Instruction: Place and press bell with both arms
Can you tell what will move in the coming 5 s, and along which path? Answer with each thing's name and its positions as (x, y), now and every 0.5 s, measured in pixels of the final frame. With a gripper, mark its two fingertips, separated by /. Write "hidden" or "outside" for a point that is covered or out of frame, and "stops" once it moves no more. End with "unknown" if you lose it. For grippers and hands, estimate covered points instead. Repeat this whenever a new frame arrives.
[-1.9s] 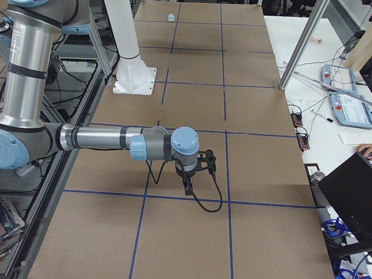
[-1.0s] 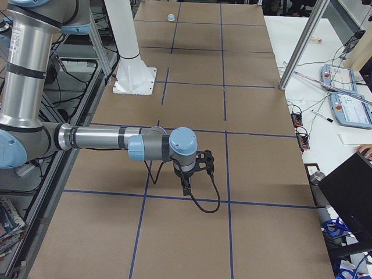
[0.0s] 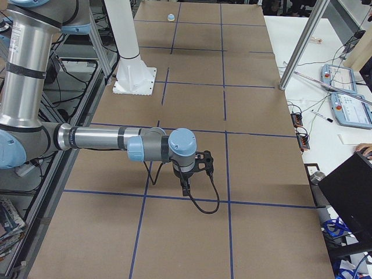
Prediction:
robot's left gripper: outside outside outside outside/(188, 2) (189, 6)/(186, 11) (182, 13)/(178, 17) (175, 14)/(171, 18) (173, 15)/(169, 19) (172, 16)/(168, 20) (173, 18)/(169, 22) (174, 20)/(170, 22)

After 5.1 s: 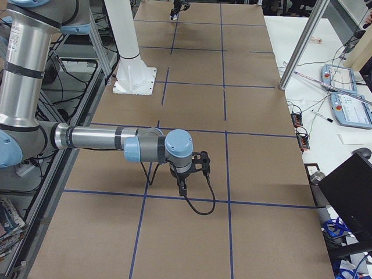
small blue and white bell: (173, 17) (180, 20) (191, 40) (201, 61) (208, 77) (209, 81) (209, 83) stops
robot's left gripper: (174, 19)/(171, 22) (182, 21)/(179, 24) (194, 33)/(192, 36) (201, 56)/(201, 61) (208, 78)/(209, 84) (207, 82)/(208, 88) (210, 80)/(211, 88) (212, 72)/(213, 81) (208, 54)/(209, 61) (204, 37)/(203, 42) (199, 28)/(196, 33)
robot's right gripper: (180, 171)/(183, 191) (181, 171)/(183, 191) (180, 171)/(183, 191) (181, 171)/(183, 191) (180, 170)/(182, 190) (180, 170)/(182, 190) (180, 170)/(182, 190) (182, 165)/(184, 185) (201, 133)/(202, 151) (208, 89)/(207, 103) (210, 75)/(207, 84)

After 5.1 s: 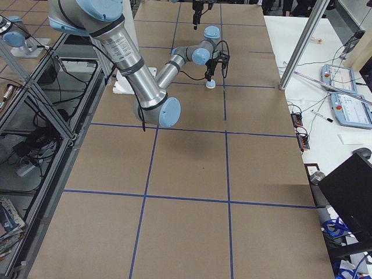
robot's left gripper: (198, 26)/(195, 31) (197, 25)/(193, 30) (196, 25)/(193, 29) (196, 24)/(193, 29) (196, 24)/(193, 29) (198, 21)/(195, 26) (203, 10)/(198, 16) outside/(200, 4) outside outside outside
robot's right gripper: (212, 76)/(209, 82) (213, 80)/(213, 80) (211, 81)/(211, 81) (210, 81)/(210, 81) (214, 76)/(214, 76) (211, 91)/(211, 91) (211, 115)/(211, 123) (201, 144)/(204, 162) (191, 157)/(194, 177) (188, 158)/(191, 178) (186, 160)/(188, 179)

